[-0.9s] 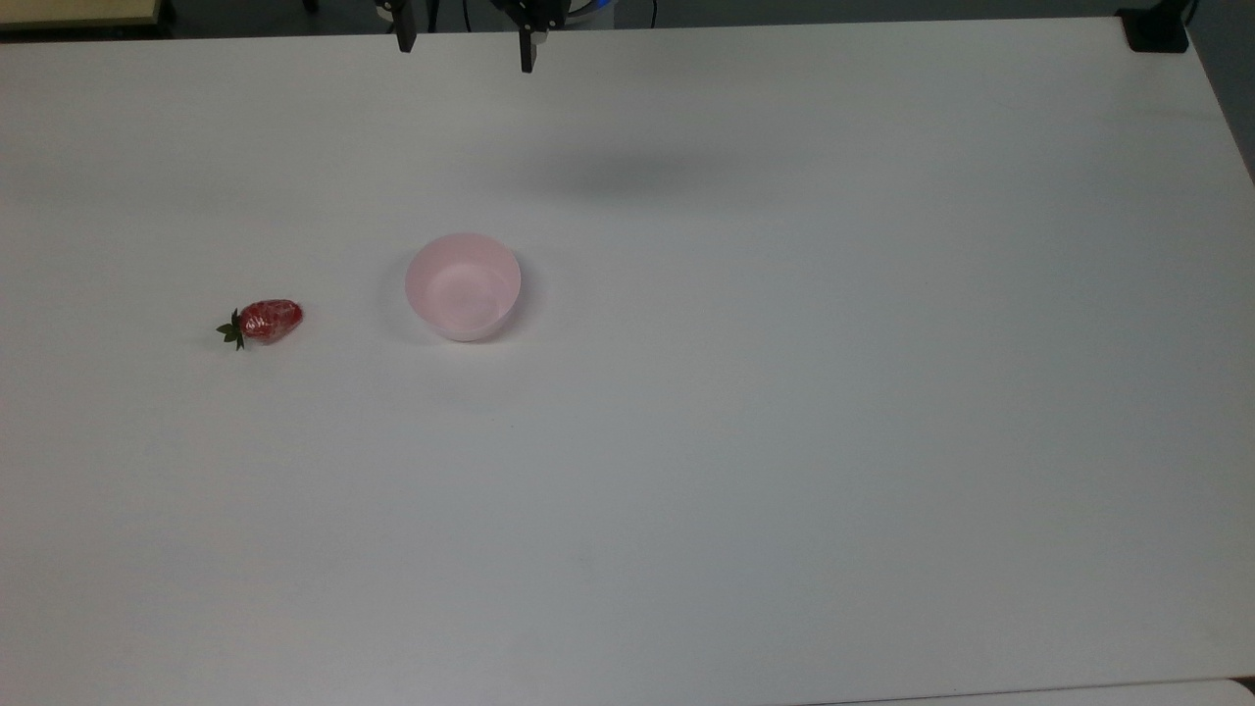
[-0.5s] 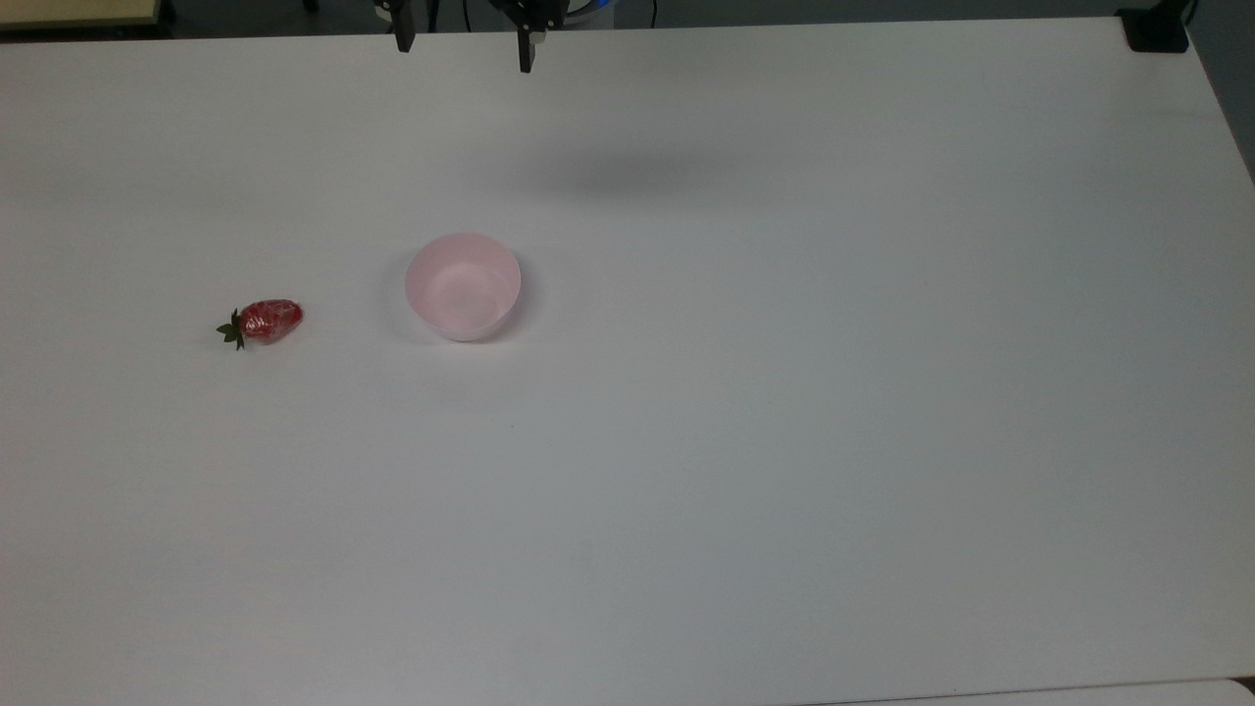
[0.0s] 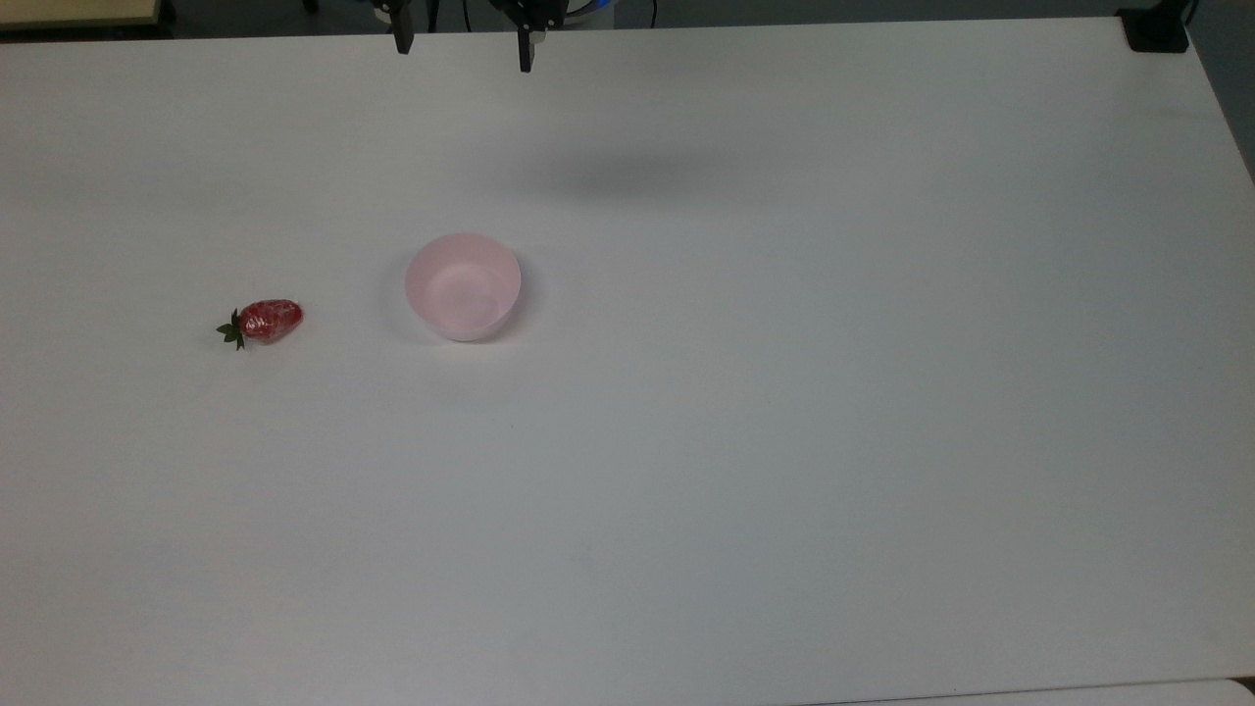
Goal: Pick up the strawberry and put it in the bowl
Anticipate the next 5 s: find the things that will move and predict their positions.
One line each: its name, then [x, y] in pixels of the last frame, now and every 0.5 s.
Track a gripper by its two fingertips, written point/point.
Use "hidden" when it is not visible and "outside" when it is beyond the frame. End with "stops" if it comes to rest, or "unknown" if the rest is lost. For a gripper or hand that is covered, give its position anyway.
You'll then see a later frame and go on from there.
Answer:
red strawberry: [265, 322] [265, 322] [265, 322] [265, 322] [265, 322] [265, 322] [265, 322] [265, 325] [265, 326] [271, 331] [325, 317]
gripper: [411, 50]/[519, 65] [285, 70]/[388, 91] [197, 117]/[266, 163] [223, 232]/[267, 289] [240, 271]/[285, 327] [252, 299]/[293, 348] [256, 307]/[292, 350] [259, 315]/[287, 347] [261, 319]/[284, 345] [267, 324]/[290, 350] [307, 321]/[335, 345]

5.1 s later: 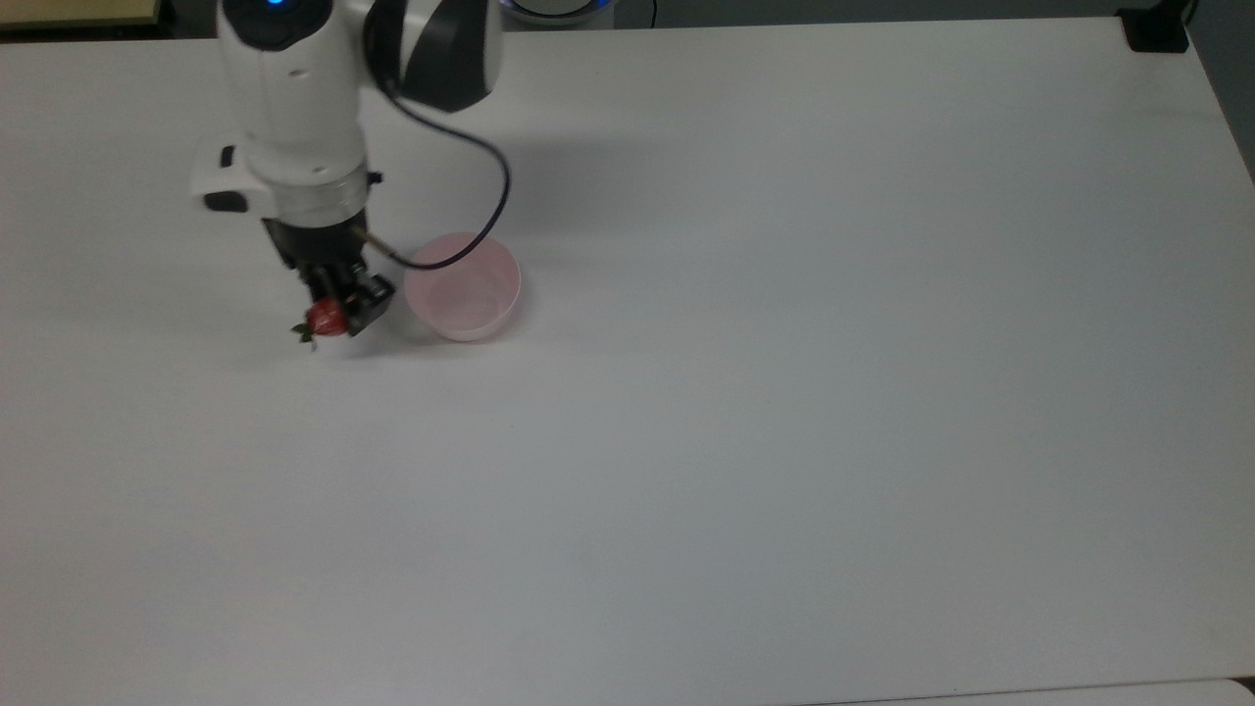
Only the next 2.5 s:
red strawberry: [331, 316] [440, 266] [444, 279] [448, 291] stops
gripper: [319, 314]/[348, 337] [431, 258]/[466, 277] [433, 273]/[467, 291] [411, 264]/[483, 302] [403, 193]/[483, 238] [451, 23]/[539, 62]

